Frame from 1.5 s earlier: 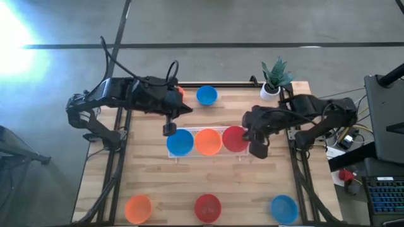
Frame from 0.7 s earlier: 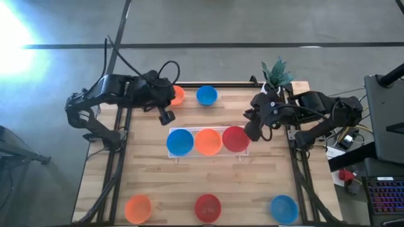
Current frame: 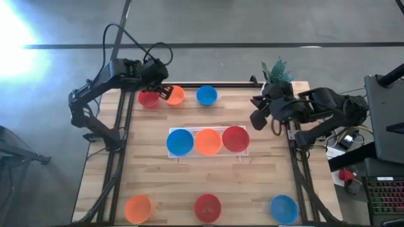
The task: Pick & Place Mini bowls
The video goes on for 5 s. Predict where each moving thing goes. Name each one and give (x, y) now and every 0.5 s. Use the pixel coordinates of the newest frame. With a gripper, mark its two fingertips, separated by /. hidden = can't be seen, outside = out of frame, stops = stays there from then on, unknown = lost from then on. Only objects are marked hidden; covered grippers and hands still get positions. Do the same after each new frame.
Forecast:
red mini bowl: (148, 98) (148, 98) (148, 98) (148, 98) (149, 99) (150, 101) (150, 102) (150, 96) (160, 80) (175, 72) (187, 76)
robot's left gripper: (158, 81)/(159, 81) (149, 84)/(149, 84) (151, 91)/(152, 91) (154, 97)/(157, 98) (155, 100)/(157, 101) (155, 101)/(157, 102) (155, 103)/(157, 104) (159, 102)/(159, 102) (168, 82)/(168, 82) (184, 81)/(184, 81) (193, 87)/(193, 87)
robot's right gripper: (251, 100)/(253, 99) (263, 94)/(265, 92) (263, 94)/(265, 92) (263, 94)/(265, 92) (263, 95)/(265, 93) (263, 95)/(265, 93) (263, 95)/(265, 93) (263, 95)/(265, 93) (263, 95)/(264, 93) (254, 100)/(256, 97) (235, 99)/(239, 93)

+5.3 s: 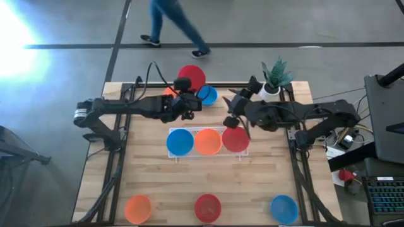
red mini bowl: (191, 78) (195, 81) (195, 82) (195, 82) (196, 83) (197, 84) (197, 84) (201, 87) (216, 94) (231, 101) (243, 111)
robot's right gripper: (224, 96)/(229, 89) (216, 91)/(219, 85) (210, 86)/(214, 80) (205, 85)/(208, 81) (207, 82)/(209, 78) (208, 80)/(208, 80) (208, 80)/(208, 80) (211, 76)/(211, 76) (221, 69)/(221, 69) (243, 75)/(243, 75) (251, 107)/(251, 107)

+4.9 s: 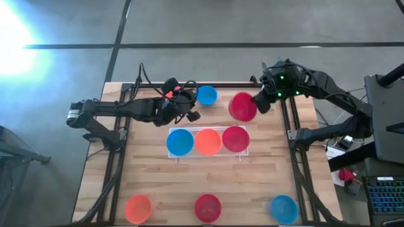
red mini bowl: (243, 107) (243, 124) (240, 133) (238, 135) (236, 137) stops
robot's left gripper: (192, 88)/(195, 92) (192, 87)/(194, 91) (191, 87)/(194, 91) (191, 87)/(194, 91) (191, 87)/(194, 91) (190, 87)/(193, 91) (172, 83)/(176, 85) (171, 88)/(175, 89) (177, 93)/(180, 94) (175, 98)/(178, 99) (179, 101)/(182, 102)
robot's right gripper: (250, 100)/(250, 100) (251, 118)/(251, 118) (244, 126)/(244, 126) (244, 127)/(244, 127) (241, 127)/(242, 125) (239, 122)/(241, 120) (247, 114)/(248, 111) (254, 103)/(255, 101) (253, 102)/(255, 100) (252, 101)/(253, 99) (251, 100)/(252, 98)

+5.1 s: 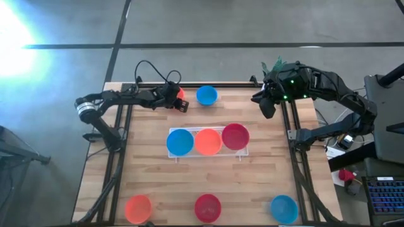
orange mini bowl: (174, 95) (174, 95) (174, 96) (174, 97) (174, 96) (175, 94) (176, 93) (181, 97) (195, 110) (203, 124) (211, 137)
robot's left gripper: (179, 101)/(182, 102) (181, 98)/(184, 99) (177, 93)/(180, 94) (180, 98)/(183, 99) (180, 101)/(183, 102) (181, 101)/(182, 101) (180, 93)/(180, 93) (188, 100)/(188, 100) (197, 121)/(197, 121) (207, 140)/(207, 140) (208, 151)/(208, 151)

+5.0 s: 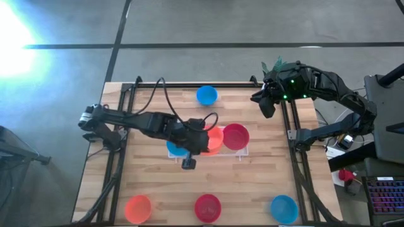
robot's left gripper: (208, 151)/(208, 151) (208, 152)/(208, 152) (208, 151)/(208, 151) (208, 151)/(208, 151) (210, 146)/(209, 150) (211, 144)/(211, 147) (210, 149)/(210, 149) (214, 149)/(214, 149) (214, 153)/(214, 153) (215, 142)/(215, 142) (201, 102)/(201, 102)

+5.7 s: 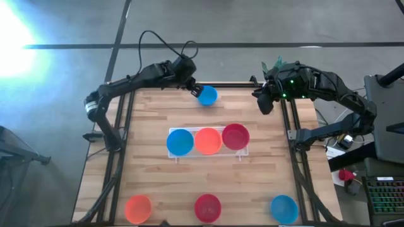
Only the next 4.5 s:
blue mini bowl: (206, 95) (206, 95) (206, 95) (207, 95) (208, 95) (207, 96) (205, 97) (204, 99) (189, 93) (176, 117)
robot's left gripper: (195, 82)/(195, 82) (194, 85)/(198, 87) (195, 94)/(198, 95) (196, 95)/(199, 96) (195, 97)/(198, 98) (195, 96)/(198, 97) (195, 100)/(198, 100) (197, 96)/(197, 96) (182, 87)/(182, 87) (172, 106)/(172, 106)

